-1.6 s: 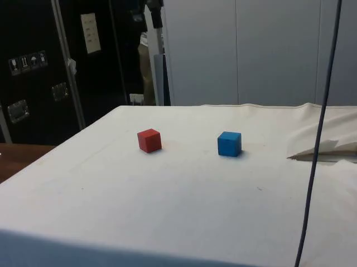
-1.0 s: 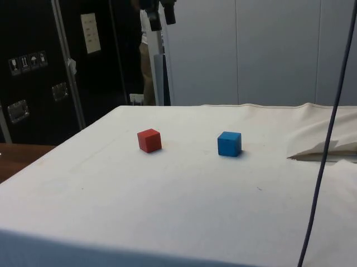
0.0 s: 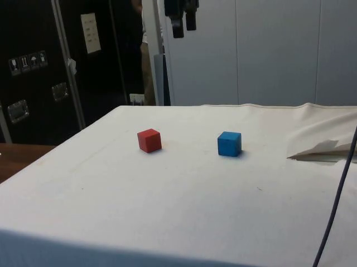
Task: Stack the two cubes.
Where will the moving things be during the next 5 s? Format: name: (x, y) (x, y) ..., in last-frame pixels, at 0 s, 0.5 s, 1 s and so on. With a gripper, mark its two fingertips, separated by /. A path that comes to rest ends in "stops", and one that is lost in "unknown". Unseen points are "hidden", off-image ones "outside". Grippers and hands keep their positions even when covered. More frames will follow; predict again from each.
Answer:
robot gripper: (178, 37)/(191, 29) (192, 57)/(204, 48) (206, 76)/(217, 67) (219, 96)/(230, 87) (221, 106)/(232, 96) (224, 116)/(233, 104) (225, 124)/(234, 111) (226, 128)/(235, 116) (226, 132)/(237, 120) (225, 136)/(236, 123) (223, 138)/(234, 126)

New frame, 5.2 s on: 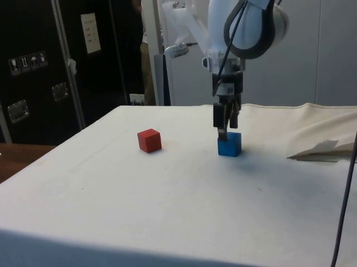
blue cube: (229, 144) (229, 144) (229, 144) (227, 143) (221, 133) (213, 118) (200, 110) (184, 107) (167, 104) (150, 108) (144, 116)
robot gripper: (223, 140)/(234, 127) (222, 145)/(233, 132) (222, 148)/(233, 137) (222, 148)/(231, 138) (217, 138)/(225, 130) (209, 123)/(217, 116) (196, 115)/(204, 109) (178, 112)/(188, 106) (161, 109)/(171, 102) (144, 113)/(155, 107) (139, 121)/(149, 114)

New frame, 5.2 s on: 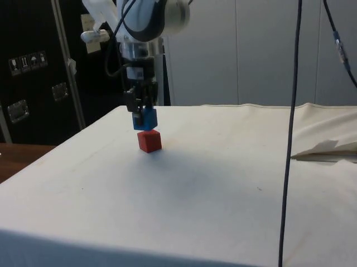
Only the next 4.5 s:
robot gripper: (139, 124)/(150, 117) (139, 125)/(150, 118) (139, 125)/(150, 118) (138, 126)/(150, 118) (138, 125)/(151, 118) (134, 123)/(153, 114) (134, 115)/(152, 107) (133, 107)/(151, 100) (129, 91)/(149, 86) (128, 80)/(148, 76)

